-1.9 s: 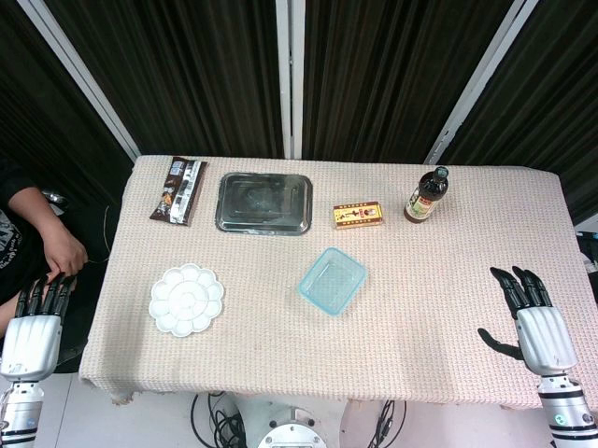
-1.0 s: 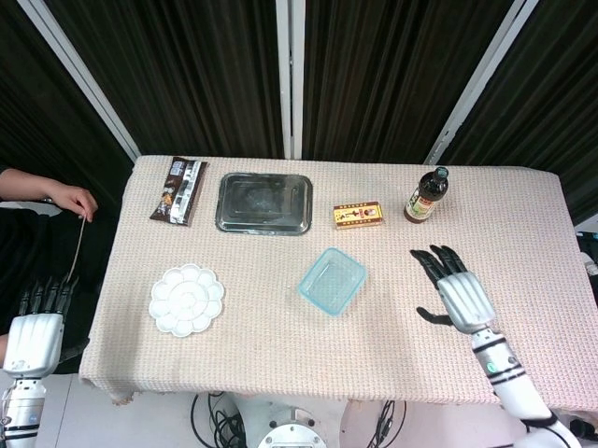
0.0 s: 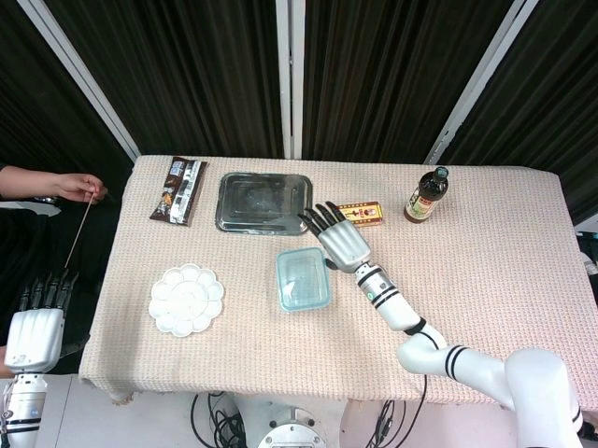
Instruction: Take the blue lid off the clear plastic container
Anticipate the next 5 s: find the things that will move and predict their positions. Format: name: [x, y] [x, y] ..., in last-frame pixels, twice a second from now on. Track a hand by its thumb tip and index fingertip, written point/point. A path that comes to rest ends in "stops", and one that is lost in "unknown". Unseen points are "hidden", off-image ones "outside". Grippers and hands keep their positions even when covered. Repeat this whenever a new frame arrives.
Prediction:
blue plastic lid: [303, 279] [305, 280] [307, 280] [311, 280] [324, 281] [324, 281] [324, 281] [324, 281] [324, 281] [324, 280] [314, 282]
clear plastic container: [303, 281] [305, 282] [307, 282] [311, 282] [324, 283] [324, 283] [324, 283] [324, 283] [324, 283] [324, 282] [314, 284]
left robot hand: [90, 336]/[77, 273] [86, 340]/[74, 276] [83, 344]/[71, 279] [84, 344]/[73, 280] [102, 337]/[94, 277] [159, 324]/[173, 266] [237, 318]/[273, 268] [289, 310]/[333, 266] [301, 301]/[343, 258] [302, 298]/[340, 254] [294, 302]/[323, 255]
right robot hand: [326, 261]/[298, 215] [316, 301]/[284, 261] [296, 324]/[260, 291] [300, 328]/[264, 298] [345, 331]/[312, 296] [370, 313]/[348, 270] [400, 296]/[387, 245] [422, 293]/[413, 240] [429, 298]/[421, 245] [426, 302]/[417, 250] [385, 323]/[369, 279]
human hand on the right: [93, 196]/[101, 196] [93, 197]/[101, 197] [91, 199]/[99, 201] [86, 200]/[94, 204] [83, 202]/[89, 206] [77, 209]/[83, 212] [77, 213]/[84, 216] [84, 215]/[90, 217] [89, 216]/[95, 217] stops
human hand on the left: [13, 355]/[21, 369] [9, 367]/[15, 377] [6, 377]/[11, 385] [6, 379]/[10, 387] [11, 377]/[15, 385] [18, 385]/[25, 393] [21, 391]/[28, 398] [51, 377]/[57, 383] [58, 370]/[66, 376] [43, 369]/[50, 379] [25, 362]/[31, 375]

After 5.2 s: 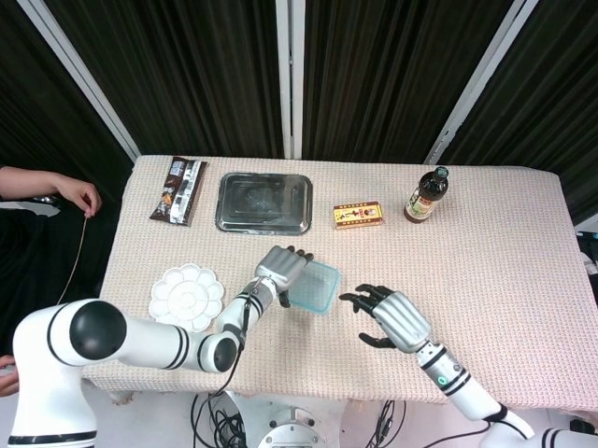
left robot hand: [288, 306]/[313, 256] [286, 306]/[309, 254] [287, 306]/[308, 255] [286, 306]/[307, 255] [285, 305]/[306, 254] [285, 304]/[306, 253] [285, 304]/[305, 253] [284, 306]/[305, 255] [284, 307]/[307, 256] [282, 308]/[306, 253] [271, 299]/[290, 243]
right robot hand: [360, 335]/[339, 297] [328, 323]/[318, 305] [320, 316]/[312, 301] [317, 314]/[310, 299] [316, 311]/[312, 295] [317, 307]/[314, 293] [317, 305]/[315, 290] [315, 302]/[313, 289] [314, 298]/[313, 288] [312, 297]/[312, 289] [321, 292]/[321, 283]
human hand on the left: [16, 359]/[22, 372] [19, 358]/[25, 370] [21, 364]/[27, 376] [24, 366]/[30, 378] [27, 363]/[33, 375] [33, 359]/[40, 372] [33, 363]/[41, 375] [32, 366]/[40, 376] [30, 363]/[39, 375] [28, 361]/[37, 373] outside

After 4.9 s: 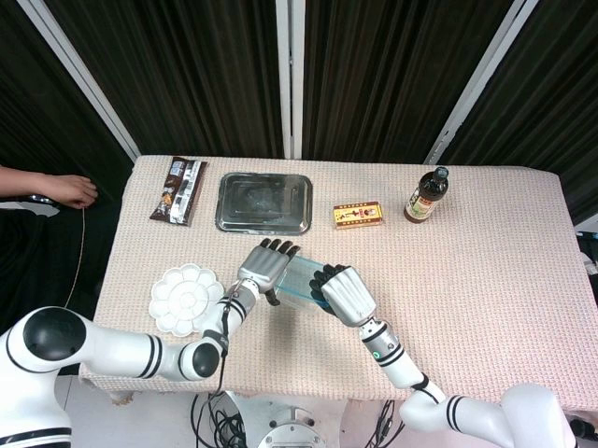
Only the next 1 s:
blue plastic lid: [307, 281] [342, 264] [381, 268]
left robot hand: [278, 303]/[299, 247] [242, 282]/[256, 223] [190, 277]/[192, 215]
right robot hand: [313, 294]/[313, 286] [354, 285]/[351, 274] [389, 287]/[378, 245]
human hand on the right: [80, 206]/[88, 204] [90, 211]/[101, 210] [92, 214]/[101, 213]
human hand on the left: outside [39, 371]/[43, 381] [53, 351]/[53, 360]

